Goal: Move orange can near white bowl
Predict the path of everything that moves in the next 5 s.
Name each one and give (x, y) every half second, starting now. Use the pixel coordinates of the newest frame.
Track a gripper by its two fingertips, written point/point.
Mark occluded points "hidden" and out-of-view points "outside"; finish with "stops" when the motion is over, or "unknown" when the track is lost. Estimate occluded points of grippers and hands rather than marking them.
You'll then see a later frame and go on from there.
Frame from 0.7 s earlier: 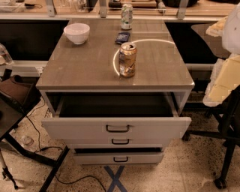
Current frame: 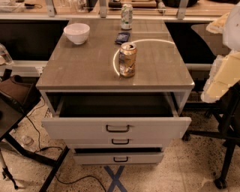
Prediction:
orange can: (127, 60) (127, 60) (127, 60) (127, 60) (127, 60) (127, 60) (127, 60) (127, 60) (126, 60) (125, 61) (119, 50)
robot gripper: (206, 99)/(207, 29) (188, 81)/(202, 24) (170, 64)/(196, 19) (157, 55)/(183, 19) (154, 55)/(179, 21) (141, 62)/(164, 31) (129, 67)/(151, 38) (121, 68)/(140, 42) (119, 64)/(132, 46) (118, 61)/(126, 49) (111, 49)/(118, 38)

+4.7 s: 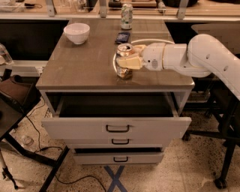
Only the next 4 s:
orange can: (125, 61) (116, 44) (106, 27) (102, 16) (108, 16) (111, 19) (107, 25) (104, 27) (104, 27)
robot gripper: (117, 61)/(125, 49) (107, 43)/(115, 33) (97, 25)/(104, 17) (93, 13)/(100, 6) (99, 14)/(107, 8) (103, 16)/(110, 12) (99, 22)/(106, 17) (97, 25)/(104, 20) (96, 25)/(103, 20)

